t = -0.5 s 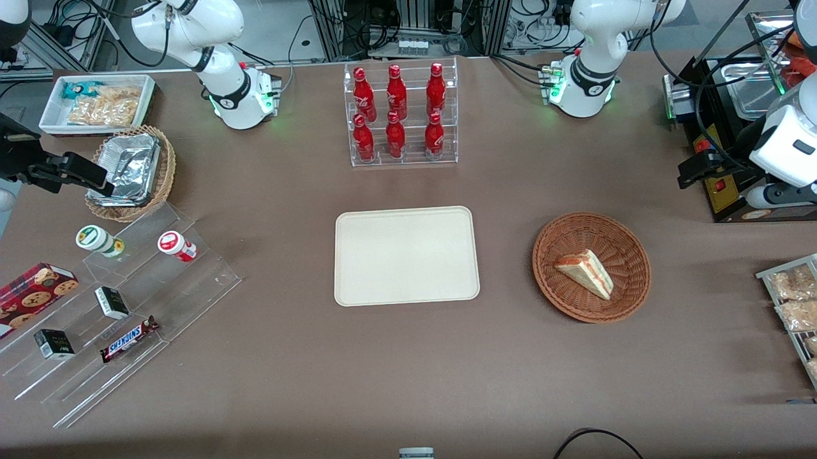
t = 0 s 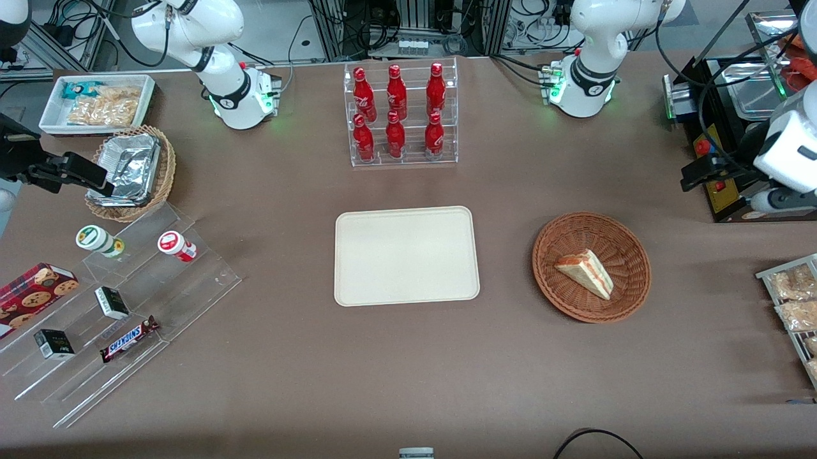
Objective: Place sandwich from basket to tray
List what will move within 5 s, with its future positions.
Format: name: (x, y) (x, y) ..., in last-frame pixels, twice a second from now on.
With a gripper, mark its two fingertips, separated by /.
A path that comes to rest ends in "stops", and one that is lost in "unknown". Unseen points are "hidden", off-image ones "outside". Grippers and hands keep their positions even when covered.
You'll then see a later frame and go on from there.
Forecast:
triangular sandwich: (586, 273) (586, 273) (586, 273) (586, 273) (586, 273) (586, 273) (600, 267) (534, 265) (473, 264) (444, 262) (417, 260)
gripper: (684, 186)/(735, 180) (639, 239)/(681, 229) (587, 263)/(613, 241) (581, 265)/(600, 238) (579, 272)/(597, 245) (577, 274)/(588, 258) (596, 259)/(600, 254) (544, 238)/(549, 234) (446, 239)/(452, 237) (426, 240)/(431, 239) (414, 240)/(419, 239)

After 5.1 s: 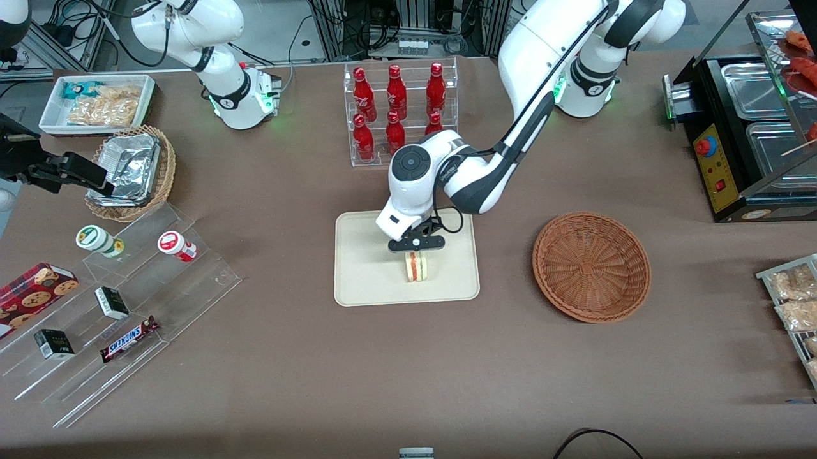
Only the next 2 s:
gripper: (412, 239)/(418, 238) (400, 241)/(423, 238) (451, 235)/(489, 221) (561, 196)/(606, 177) (644, 182)/(695, 172)

